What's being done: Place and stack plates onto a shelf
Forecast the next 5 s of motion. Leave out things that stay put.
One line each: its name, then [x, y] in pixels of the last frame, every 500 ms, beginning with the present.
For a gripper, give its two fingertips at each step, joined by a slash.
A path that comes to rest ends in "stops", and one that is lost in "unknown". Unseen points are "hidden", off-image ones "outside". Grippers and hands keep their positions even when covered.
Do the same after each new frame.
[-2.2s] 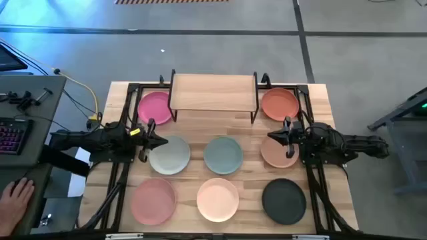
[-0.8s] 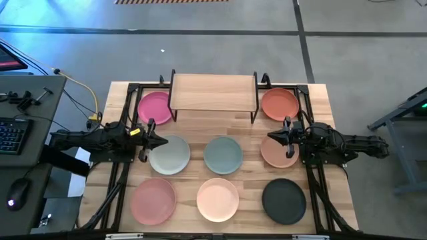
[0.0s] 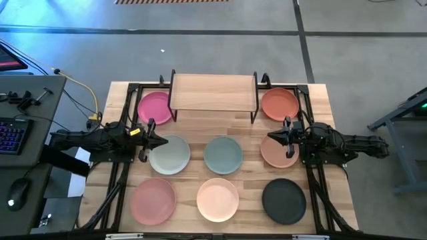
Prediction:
salmon plate: [280, 150] [280, 150] [280, 150] [280, 150] [280, 150] [280, 150] [280, 150] [280, 151] [278, 153] [267, 146] [232, 123]
robot's right gripper: [267, 135]/[267, 135] [267, 135]/[267, 135] [275, 126]/[275, 126] [266, 131]/[266, 130] [270, 163]/[278, 159] [271, 167]/[278, 163] [271, 166]/[274, 164] [271, 166]/[271, 166] [267, 162]/[267, 162] [262, 162]/[262, 162] [230, 137]/[230, 137]

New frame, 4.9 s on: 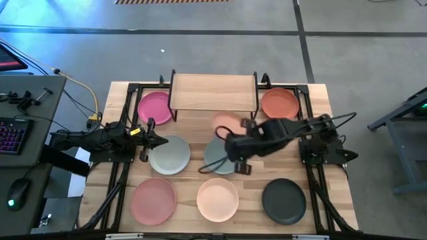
salmon plate: [232, 128] [232, 103] [233, 91] stops
robot's left gripper: [168, 142]/[168, 142] [168, 142]/[168, 142] [168, 142]/[168, 142] [168, 142]/[168, 142] [168, 142]/[168, 142] [168, 142]/[168, 142] [166, 140]/[166, 140] [160, 132]/[160, 132] [161, 117]/[160, 117] [165, 158]/[166, 162] [158, 166]/[156, 173]
robot's right gripper: [234, 145]/[234, 145] [229, 110]/[229, 110] [231, 103]/[231, 103] [231, 109]/[231, 109] [231, 109]/[231, 109] [231, 113]/[233, 107] [232, 113]/[237, 104] [256, 127]/[262, 122] [257, 129]/[262, 124] [258, 128]/[263, 123] [260, 126]/[265, 121]

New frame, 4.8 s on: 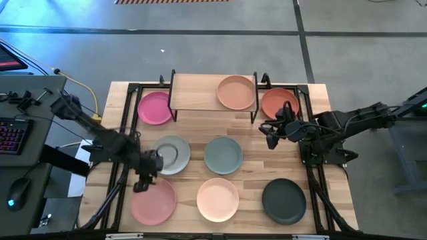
light grey plate: [169, 155] [169, 155] [169, 155] [175, 153] [181, 151] [189, 139] [198, 96] stops
robot's left gripper: [157, 177]/[155, 183] [156, 170]/[154, 175] [155, 167]/[154, 172] [157, 166]/[156, 170] [159, 169]/[159, 169] [179, 155]/[179, 155] [188, 114]/[188, 114] [189, 106]/[189, 106] [190, 110]/[190, 112] [188, 97]/[187, 105] [181, 84]/[185, 90]
robot's right gripper: [260, 128]/[265, 122] [260, 125]/[265, 120] [259, 125]/[265, 120] [259, 125]/[265, 120] [259, 125]/[265, 120] [259, 125]/[265, 120] [260, 124]/[265, 118] [260, 122]/[266, 117] [260, 122]/[266, 117] [257, 118]/[263, 114] [266, 92]/[273, 90]

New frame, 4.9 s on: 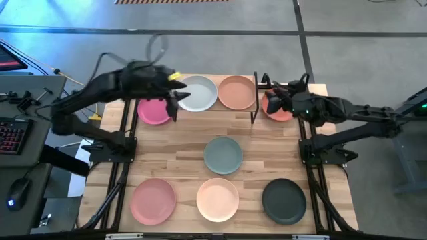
robot's left gripper: [186, 85]/[189, 92] [171, 88]/[175, 94] [147, 99]/[153, 102] [154, 122]/[157, 124] [156, 131]/[158, 134] [157, 121]/[161, 129] [152, 116]/[159, 119] [152, 116]/[153, 116] [150, 120]/[150, 120] [152, 119]/[152, 119] [154, 130]/[154, 130]
robot's right gripper: [266, 92]/[273, 90] [264, 93]/[271, 92] [259, 96]/[266, 95] [259, 99]/[266, 98] stops

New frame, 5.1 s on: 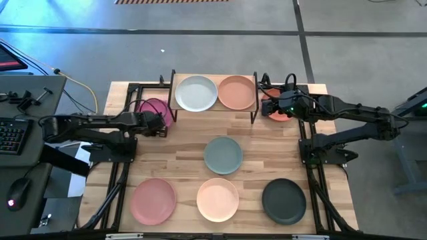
magenta plate: [155, 115] [155, 117] [155, 118] [155, 120] [164, 135] [169, 143] [169, 143] [169, 142] [170, 142] [172, 147] [175, 156]
robot's left gripper: [155, 131]/[155, 131] [157, 132]/[157, 132] [154, 119]/[154, 119] [156, 129]/[156, 129] [166, 145]/[166, 145] [179, 148]/[179, 148] [154, 155]/[157, 156] [149, 158]/[156, 158] [153, 155]/[160, 154] [158, 157]/[158, 157] [156, 154]/[156, 154]

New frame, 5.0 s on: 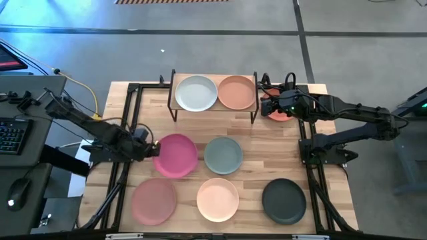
magenta plate: [175, 156] [186, 115] [195, 90] [199, 84] [196, 90] [196, 93] stops
robot's left gripper: [156, 154]/[156, 154] [165, 105]/[165, 105] [176, 86]/[176, 86] [179, 81]/[179, 81] [177, 83]/[178, 83] [176, 83]/[178, 83] [170, 64]/[176, 66] [171, 83]/[173, 87] [169, 85]/[171, 90] [170, 90]/[172, 94] [171, 92]/[173, 96]
robot's right gripper: [261, 98]/[268, 96] [261, 98]/[268, 96] [260, 98]/[268, 96] [260, 99]/[267, 97] [260, 98]/[267, 97] [260, 98]/[268, 96] [263, 93]/[271, 91] [257, 107]/[262, 103] [242, 131]/[247, 130] [235, 158]/[243, 156] [237, 152]/[245, 149]

